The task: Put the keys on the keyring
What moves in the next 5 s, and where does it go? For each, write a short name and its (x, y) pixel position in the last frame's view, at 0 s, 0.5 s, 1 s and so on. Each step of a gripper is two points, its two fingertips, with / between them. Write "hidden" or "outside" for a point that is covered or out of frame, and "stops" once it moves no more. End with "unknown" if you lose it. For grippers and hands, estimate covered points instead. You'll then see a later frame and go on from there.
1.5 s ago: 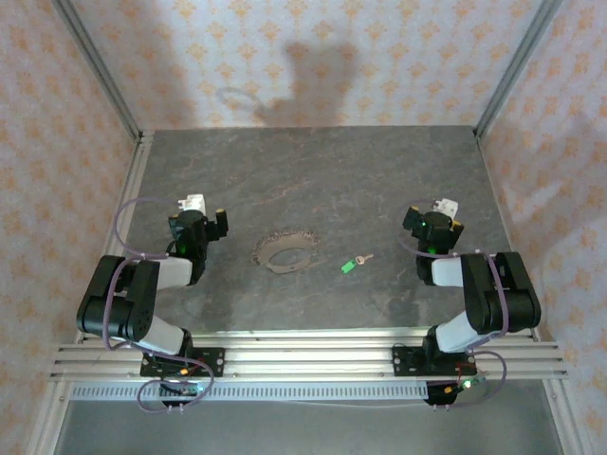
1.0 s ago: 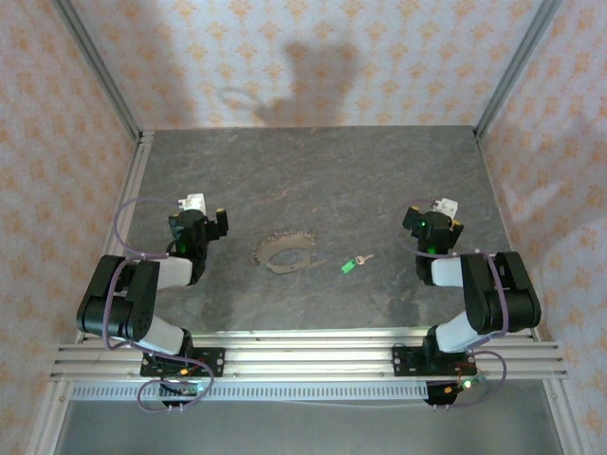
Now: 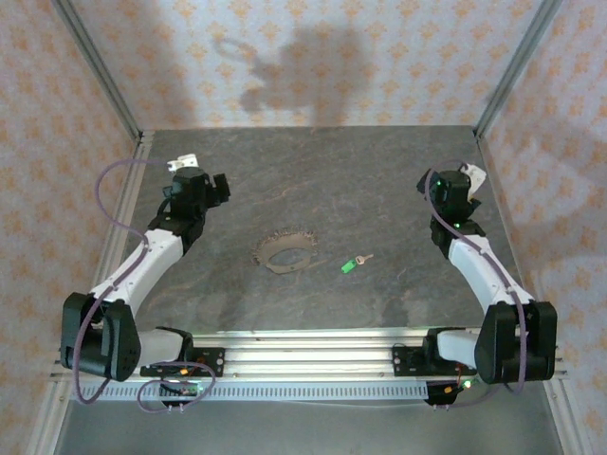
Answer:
robot's left gripper: (181, 187)/(216, 178) (224, 236)/(257, 225) (238, 268)/(267, 253) (251, 262)/(279, 248) (252, 243)/(279, 228) (253, 227)/(280, 213) (246, 229)/(274, 215) stops
robot's right gripper: (435, 176)/(464, 195) (364, 209)/(385, 215) (333, 239)/(351, 241) (324, 251)/(340, 254) (318, 244)/(333, 247) (311, 247)/(325, 249) (305, 254)/(318, 255) (300, 245)/(313, 245) (309, 248)/(322, 246) (308, 264)/(319, 257) (301, 255)/(311, 249)

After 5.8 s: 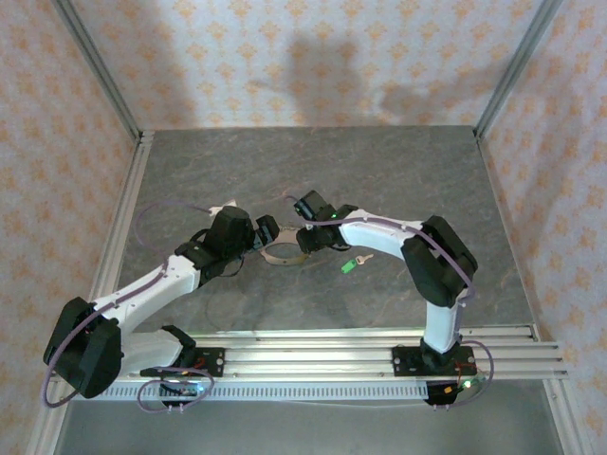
large metal keyring with small rings: (284, 246) (284, 246) (284, 246) (284, 246) (284, 246) (284, 245) (283, 244) (283, 244) (281, 241) (281, 235) (296, 222)
robot's left gripper: (244, 239)/(272, 225) (243, 241)/(271, 227) (243, 242)/(271, 228) (243, 242)/(271, 228) (243, 242)/(271, 228) (243, 242)/(271, 229) (243, 243)/(271, 229) (243, 243)/(271, 229) (243, 242)/(271, 229) (244, 242)/(272, 228) (251, 213)/(279, 198)
robot's right gripper: (305, 242)/(319, 236) (304, 252)/(316, 246) (309, 257)/(317, 251) (311, 257)/(319, 251) (309, 257)/(315, 252) (310, 256)/(315, 251) (312, 250)/(316, 247) (312, 248)/(312, 248) (309, 241)/(309, 241) (308, 238)/(308, 238) (310, 207)/(310, 207)

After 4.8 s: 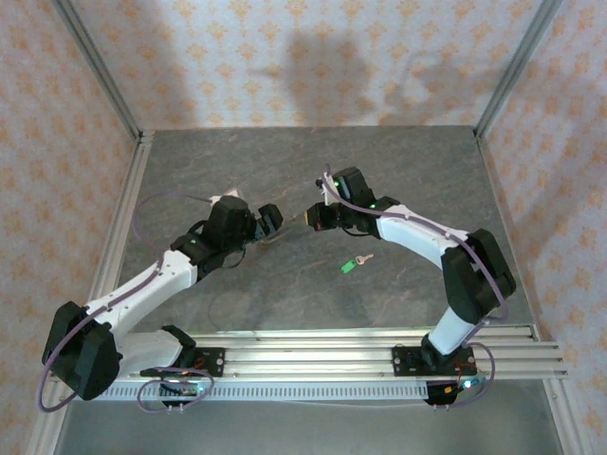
large metal keyring with small rings: (284, 229) (316, 210) (313, 196) (303, 182) (306, 180) (309, 178) (312, 178) (314, 178) (314, 178) (316, 183) (322, 194)
robot's left gripper: (248, 228)/(276, 214) (252, 190)/(280, 178) (273, 166)/(291, 159) (290, 151)/(297, 148) (293, 147)/(299, 144) (296, 146)/(300, 144) (304, 150)/(307, 148) (308, 146)/(308, 146) (308, 147)/(309, 147) (310, 149)/(310, 149) (313, 164)/(313, 164)
robot's right gripper: (308, 218)/(308, 218) (319, 185)/(319, 185) (316, 164)/(316, 164) (309, 156)/(309, 156) (308, 151)/(308, 151) (307, 149)/(307, 149) (307, 150)/(307, 150) (310, 148)/(310, 148) (311, 150)/(311, 150) (312, 152)/(312, 152) (326, 153)/(331, 158)

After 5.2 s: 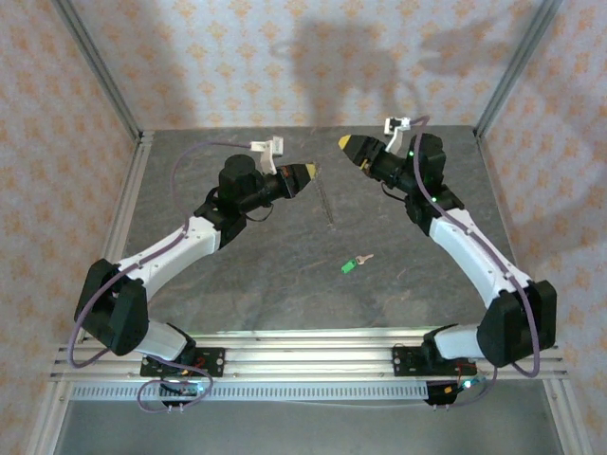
large metal keyring with small rings: (324, 199) (322, 201) (320, 204) (316, 206) (309, 199) (309, 189) (314, 181) (317, 175) stops
robot's left gripper: (313, 168)/(313, 168) (314, 181)/(314, 181) (313, 183)/(313, 183) (308, 185)/(308, 185) (301, 170)/(301, 170) (294, 159)/(294, 159) (305, 153)/(305, 153) (309, 143)/(309, 143) stops
robot's right gripper: (341, 142)/(348, 148) (352, 120)/(361, 130) (354, 105)/(362, 116) (347, 114)/(353, 124) (353, 151)/(360, 162) (346, 144)/(348, 150) (331, 140)/(331, 143) (328, 138)/(327, 141) (325, 139)/(324, 141) stops

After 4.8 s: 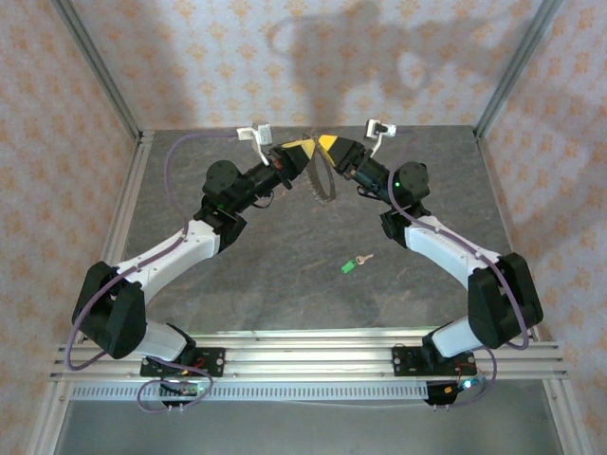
large metal keyring with small rings: (321, 173) (322, 174) (320, 180) (315, 182) (311, 191) (317, 188) (319, 190) (320, 191) (324, 190) (321, 192) (315, 200)
robot's left gripper: (312, 142)/(312, 142) (312, 141)/(312, 141) (308, 142)/(313, 144) (283, 135)/(299, 140) (300, 149)/(308, 153) (307, 150)/(312, 152) (318, 153)/(321, 155) (319, 153)/(321, 155) (320, 155)/(320, 155) (318, 157)/(318, 157) (309, 167)/(309, 167)
robot's right gripper: (321, 139)/(321, 140) (318, 141)/(318, 142) (317, 145)/(317, 145) (326, 148)/(326, 148) (322, 156)/(322, 156) (322, 156)/(322, 156) (322, 155)/(322, 155) (322, 154)/(322, 154) (323, 155)/(323, 155) (322, 155)/(324, 154) (371, 145)/(379, 149)

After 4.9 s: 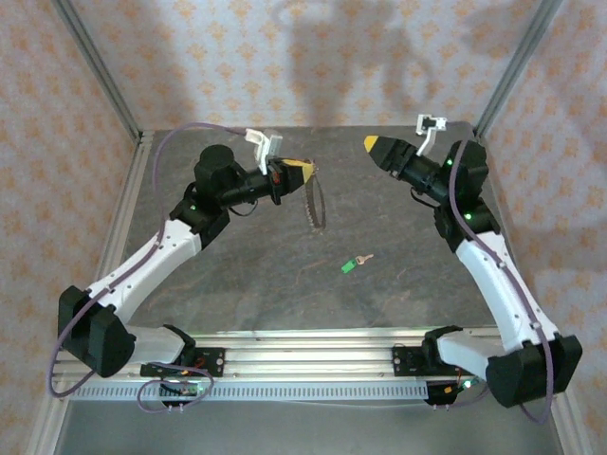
large metal keyring with small rings: (315, 199) (314, 204) (302, 198) (319, 198) (324, 194) stops
robot's left gripper: (311, 167)/(311, 167) (308, 173)/(308, 173) (301, 167)/(301, 167) (313, 168)/(313, 168) (323, 157)/(323, 157) (324, 157)/(324, 157) (324, 156)/(324, 156) (325, 155)/(325, 155) (328, 158)/(328, 158) (327, 157)/(327, 157) (322, 151)/(327, 155)
robot's right gripper: (367, 140)/(374, 143) (370, 196)/(384, 206) (373, 218)/(387, 227) (367, 168)/(372, 173) (357, 148)/(357, 149) (343, 155)/(343, 154) (334, 157)/(335, 156) stops

